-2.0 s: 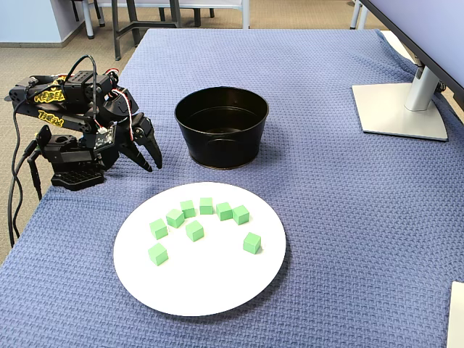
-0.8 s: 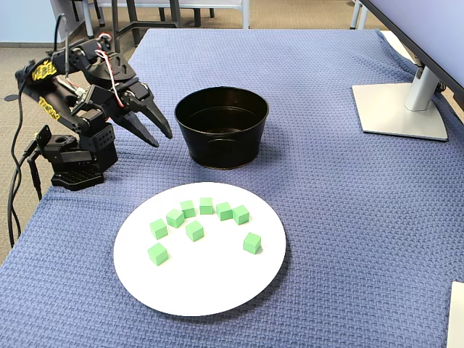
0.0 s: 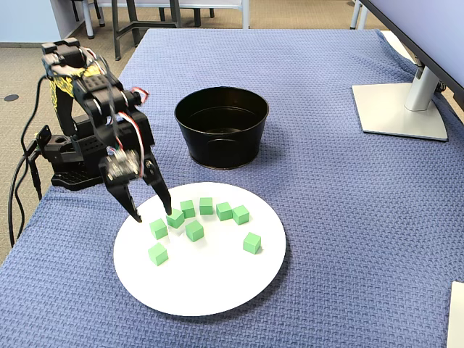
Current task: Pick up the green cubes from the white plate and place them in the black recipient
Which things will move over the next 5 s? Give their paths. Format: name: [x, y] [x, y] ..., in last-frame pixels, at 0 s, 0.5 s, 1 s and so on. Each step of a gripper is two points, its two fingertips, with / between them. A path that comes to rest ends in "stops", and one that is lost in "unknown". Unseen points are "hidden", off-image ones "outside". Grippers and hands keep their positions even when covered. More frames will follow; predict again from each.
green cube: [158, 254] [158, 254] [158, 254] [158, 254] [158, 254] [153, 258] [152, 255] [168, 173] [214, 104] [228, 102] [232, 111]
gripper: [144, 222]/[158, 218] [149, 245]/[164, 241] [146, 253]/[160, 247] [142, 251]/[159, 240] [145, 260]/[162, 249] [147, 268]/[158, 261] [150, 271]/[153, 269] [157, 186]/[160, 185] [217, 97]/[219, 95] [228, 102]/[230, 101] [229, 118]/[249, 106]

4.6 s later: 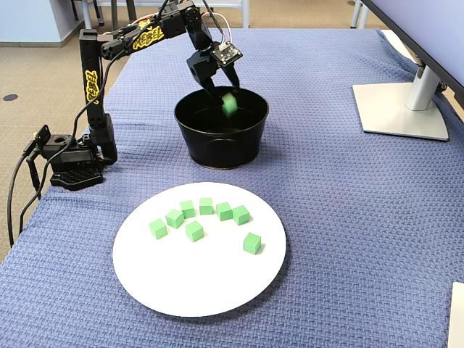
green cube: [229, 104] [232, 113] [236, 121] [239, 130] stops
green cube: [194, 231] [194, 231] [194, 231] [194, 231] [193, 231] [192, 232] [190, 231] [195, 194] [210, 107] [220, 128] [220, 133]
gripper: [227, 102]/[234, 97] [225, 134]/[242, 126] [178, 223]/[194, 215] [170, 247]/[185, 238] [181, 242]/[196, 232] [185, 242]/[198, 234] [188, 244]/[190, 242] [190, 208]/[193, 207] [215, 100]/[217, 99] [222, 96]/[236, 86] [223, 152]/[239, 141]

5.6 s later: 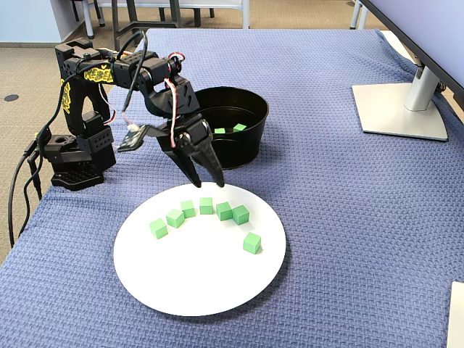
green cube: [206, 206] [206, 206] [206, 206] [206, 206] [206, 206] [206, 206] [206, 206] [205, 206] [204, 206] [202, 206] [205, 142]
gripper: [202, 188]/[215, 188] [196, 186]/[210, 188] [198, 190]/[218, 180] [200, 206]/[215, 200] [199, 207]/[213, 201] [203, 208]/[214, 204] [201, 209]/[212, 205] [199, 211]/[210, 208] [200, 213]/[207, 211] [201, 213]/[203, 213] [193, 151]/[195, 150]

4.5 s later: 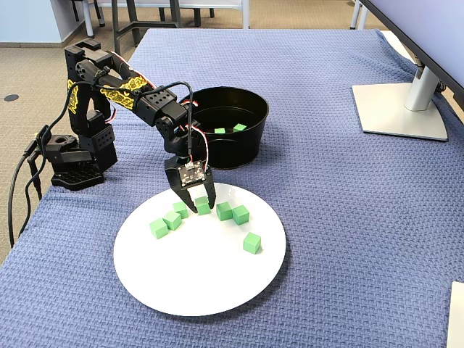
green cube: [220, 133] [220, 133] [218, 131] [212, 128] stops
green cube: [202, 206] [205, 142] [221, 126] hidden hidden hidden hidden hidden hidden hidden hidden
gripper: [201, 213]/[203, 213] [193, 151]/[195, 150] [217, 105]/[222, 102] [219, 112]/[233, 104] [179, 174]/[192, 170] [180, 195]/[192, 186] [169, 197]/[184, 191] [170, 202]/[183, 197] [170, 207]/[182, 204] [172, 211]/[187, 207] [172, 213]/[187, 209]

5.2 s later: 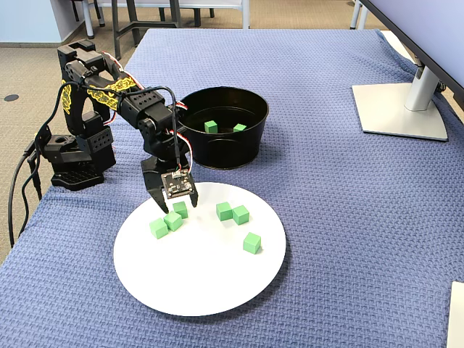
green cube: [181, 210] [177, 211] [187, 180] [204, 129] [214, 112] [218, 120] [223, 127] stops
gripper: [171, 215]/[186, 211] [172, 218]/[181, 215] [171, 208]/[173, 207] [191, 139]/[193, 138] [217, 104]/[224, 99] [199, 136]/[224, 123] [161, 189]/[182, 176] [145, 209]/[161, 199] [147, 215]/[162, 207] [138, 230]/[152, 222] [138, 239]/[153, 231]

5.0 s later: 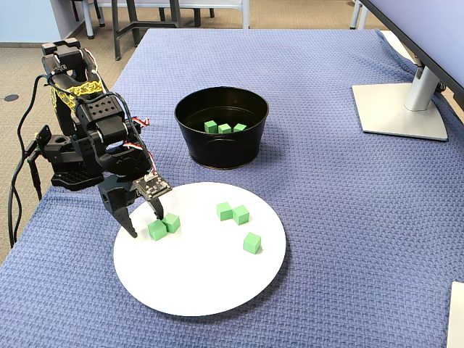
green cube: [157, 230] [157, 230] [153, 234] [149, 239] [168, 178] [188, 117] hidden hidden hidden hidden hidden
gripper: [138, 239]/[153, 231] [141, 243]/[156, 235] [142, 245]/[152, 240] [143, 247]/[146, 246] [147, 228]/[150, 227] [178, 130]/[180, 129] [214, 98]/[216, 96] [208, 124]/[220, 118] [181, 215]/[194, 218] [167, 194]/[188, 201] [164, 205]/[186, 208]

